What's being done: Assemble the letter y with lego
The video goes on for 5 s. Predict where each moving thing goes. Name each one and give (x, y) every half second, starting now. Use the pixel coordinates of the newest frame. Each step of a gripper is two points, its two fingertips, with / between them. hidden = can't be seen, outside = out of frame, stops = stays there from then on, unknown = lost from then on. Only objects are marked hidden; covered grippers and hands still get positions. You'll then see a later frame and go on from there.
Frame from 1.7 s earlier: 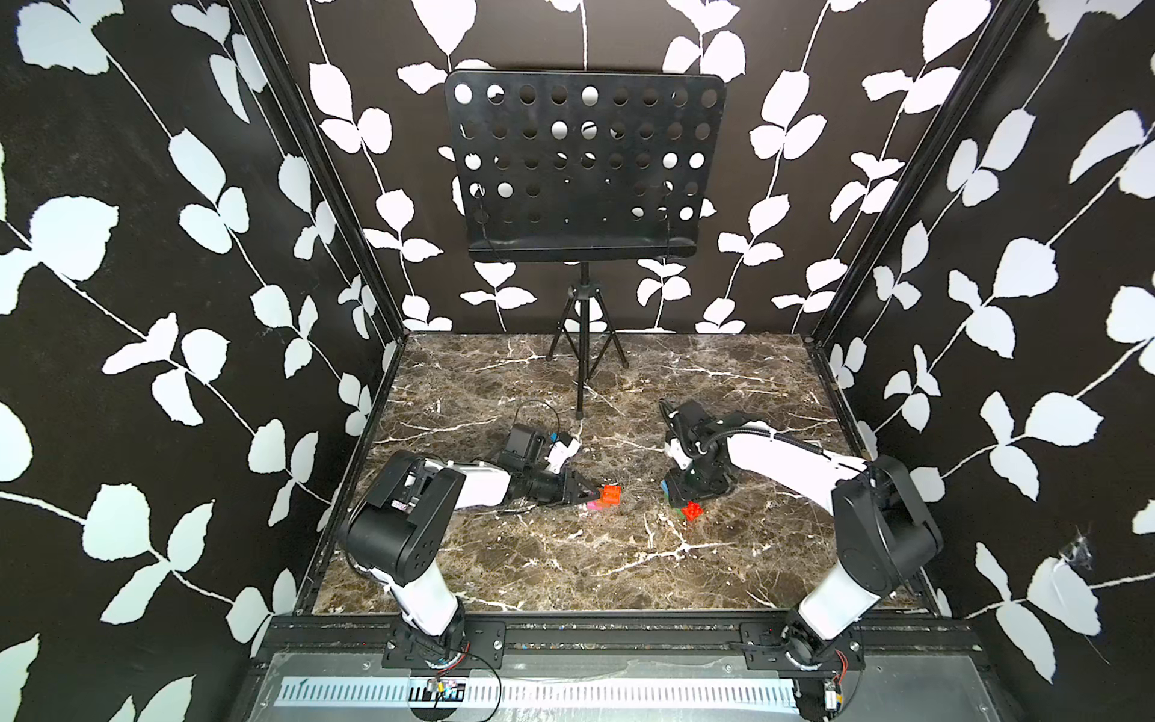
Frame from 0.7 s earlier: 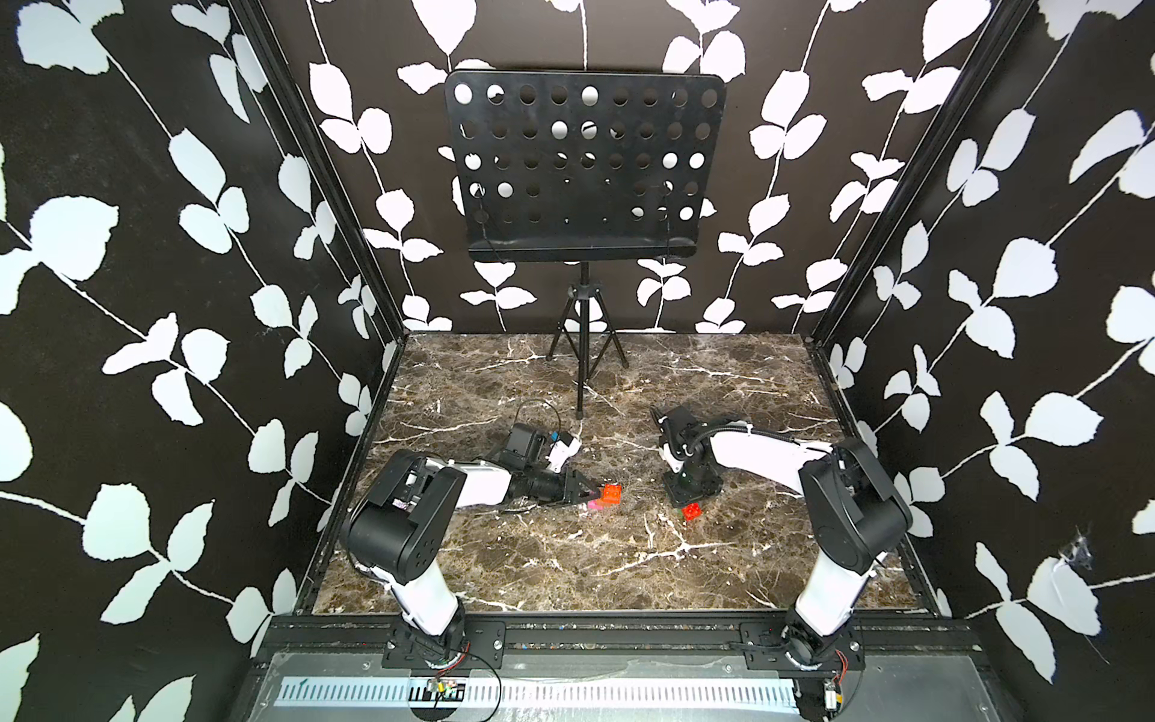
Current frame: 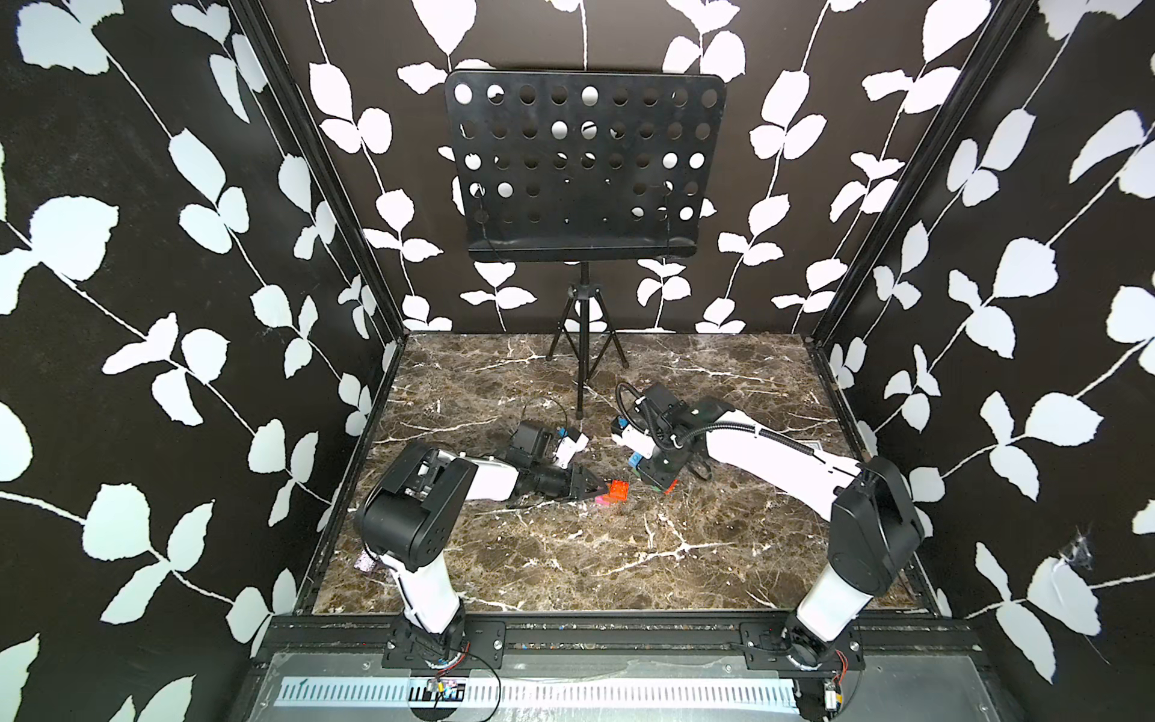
blue, green and red lego piece: (652, 473) (632, 474) (625, 481) stops
right gripper: (650, 484)/(659, 471) (633, 485)/(637, 473) (625, 491)/(629, 478) stops

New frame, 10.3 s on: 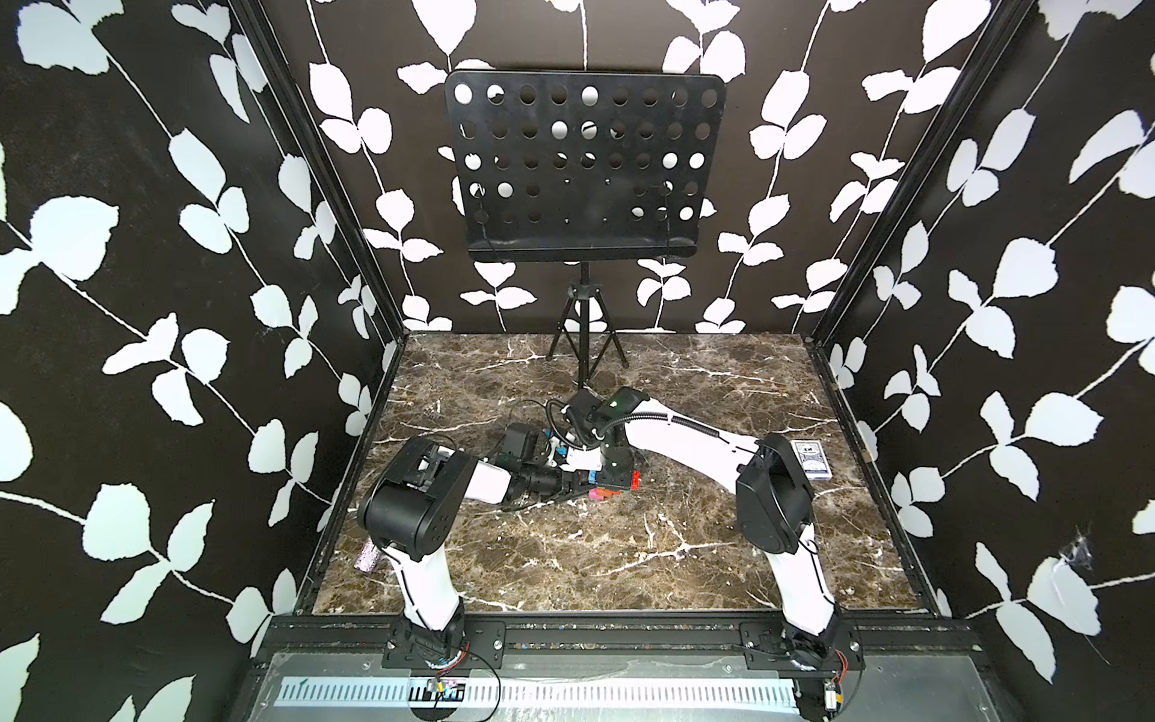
orange and pink lego piece: (605, 489) (606, 489) (606, 489) (605, 488) (605, 487) (594, 469) (592, 467) stops
left gripper: (597, 489)/(601, 477) (594, 491)/(598, 474) (589, 489)/(593, 469) (577, 473)/(579, 456) (565, 457)/(565, 444) (550, 484)/(561, 455) (572, 498)/(576, 458) (583, 496)/(583, 457) (586, 493)/(586, 454) (587, 488)/(587, 457) (588, 483)/(588, 463)
right gripper: (612, 489)/(615, 477) (613, 489)/(616, 477) (614, 489)/(618, 476) (618, 487)/(623, 476) (621, 486)/(628, 475) (610, 475)/(617, 464) (599, 469)/(605, 458) stops

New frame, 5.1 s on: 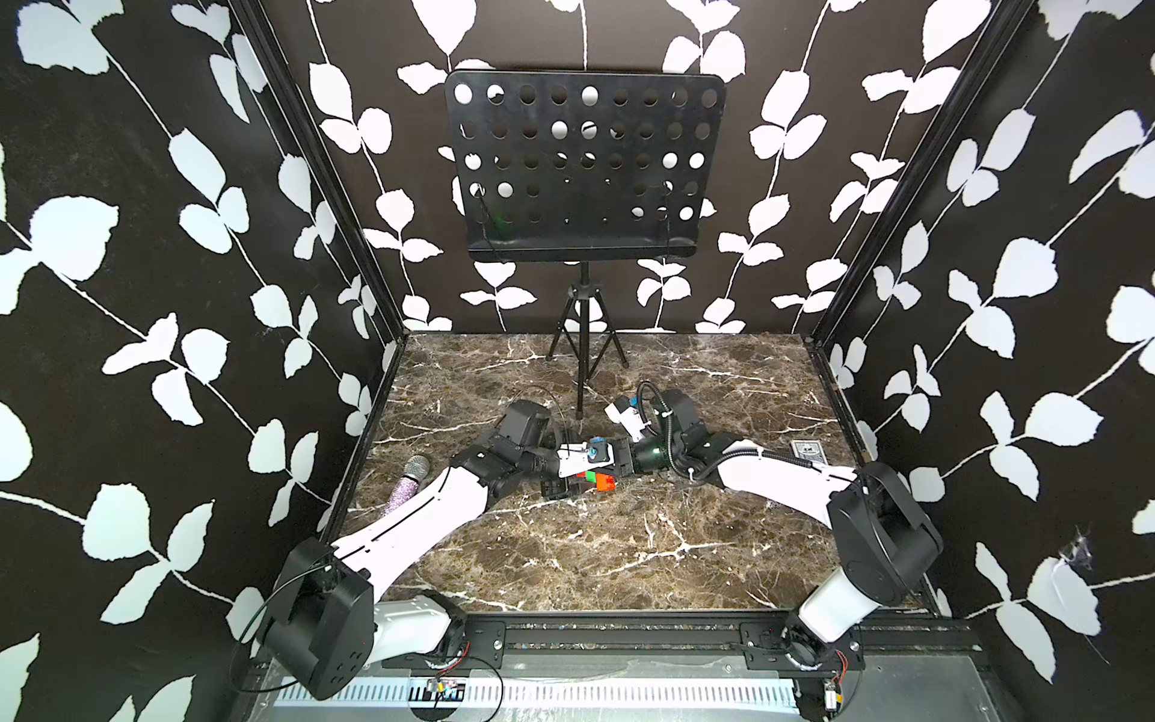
orange and pink lego piece: (583, 469) (582, 469) (581, 469) (579, 468) (566, 464) (559, 467) stops
blue, green and red lego piece: (599, 466) (598, 466) (597, 466) (595, 463) (585, 448) (577, 445) (573, 452) stops
left gripper: (588, 482)/(588, 464) (587, 482)/(587, 464) (587, 482)/(587, 464) (586, 479)/(586, 462) (585, 467)/(584, 450) (583, 462)/(580, 447) (577, 465)/(578, 451) (583, 467)/(583, 447) (528, 461)/(527, 443) (493, 455)/(484, 445) (488, 450)/(474, 445)
right gripper: (594, 469)/(597, 458) (594, 470)/(596, 457) (596, 472)/(596, 452) (605, 469)/(602, 442) (633, 450)/(627, 432) (647, 446)/(640, 433) (648, 448)/(641, 436) (665, 445)/(655, 428) (718, 450)/(713, 432) (740, 456)/(740, 440) (741, 457)/(743, 443)

